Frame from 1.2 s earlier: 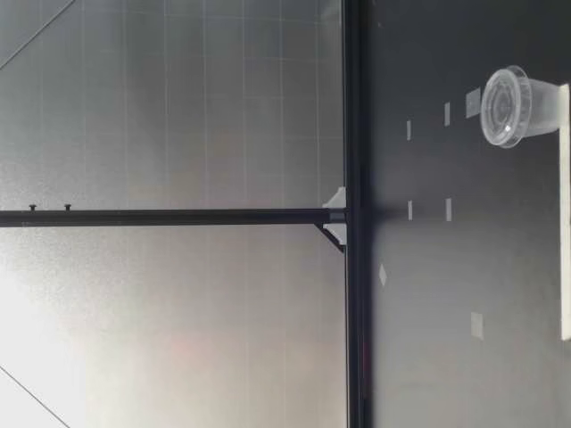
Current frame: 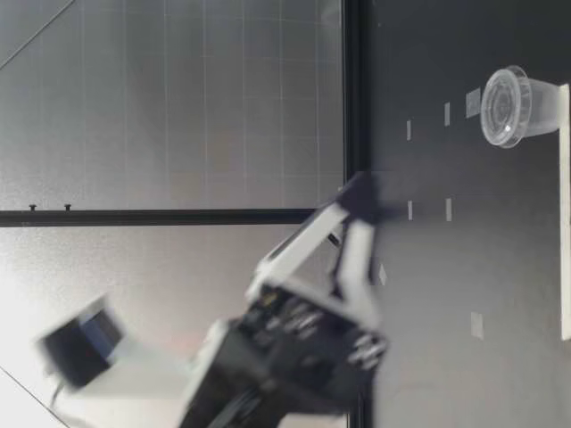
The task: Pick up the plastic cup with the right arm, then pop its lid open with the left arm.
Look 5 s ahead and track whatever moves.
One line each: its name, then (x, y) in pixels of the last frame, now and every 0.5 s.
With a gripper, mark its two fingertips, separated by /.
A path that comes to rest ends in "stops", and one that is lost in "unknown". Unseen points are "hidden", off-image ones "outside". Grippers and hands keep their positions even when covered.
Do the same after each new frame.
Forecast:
clear plastic cup with lid: (519, 107) (519, 107) (519, 107) (519, 107) (519, 109) (504, 109) (469, 104) (435, 98) (369, 93) (258, 90) (240, 91)
left gripper: (368, 173)/(361, 174) (449, 147)/(442, 146) (482, 135)/(476, 133) (488, 130)/(481, 129) (498, 134)/(491, 132) (499, 141)/(491, 139) (474, 152)/(466, 151) (450, 163)/(442, 162) (381, 163)/(395, 167) (243, 146)/(315, 161) (183, 130)/(280, 144)
right gripper: outside outside (558, 43)/(517, 50) (565, 76)/(532, 73) (563, 76)/(534, 78) (546, 77)/(521, 83) (509, 79)/(489, 87) (473, 81)/(457, 91) (408, 84)/(395, 97) (298, 90)/(290, 108) (281, 95)/(272, 112)

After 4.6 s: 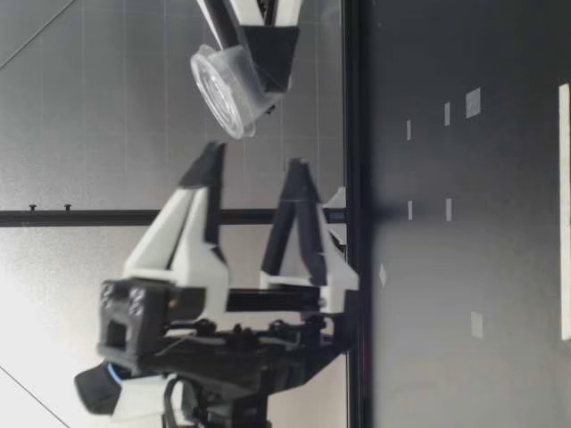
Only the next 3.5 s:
clear plastic cup with lid: (236, 89) (241, 92) (232, 84) (205, 60) (177, 36) (185, 33) (200, 34) (210, 37)
left gripper: (216, 143)/(299, 160) (175, 126)/(275, 140) (165, 127)/(260, 136) (199, 151)/(257, 157) (234, 176)/(253, 179) (258, 181)/(269, 184) (276, 181)/(286, 185) (277, 181)/(286, 185)
right gripper: (277, 91)/(269, 111) (282, 95)/(273, 113) (272, 89)/(264, 108) (237, 68)/(236, 93) (203, 46)/(207, 77) (211, 43)/(214, 75) (227, 44)/(229, 76) (236, 46)/(237, 77)

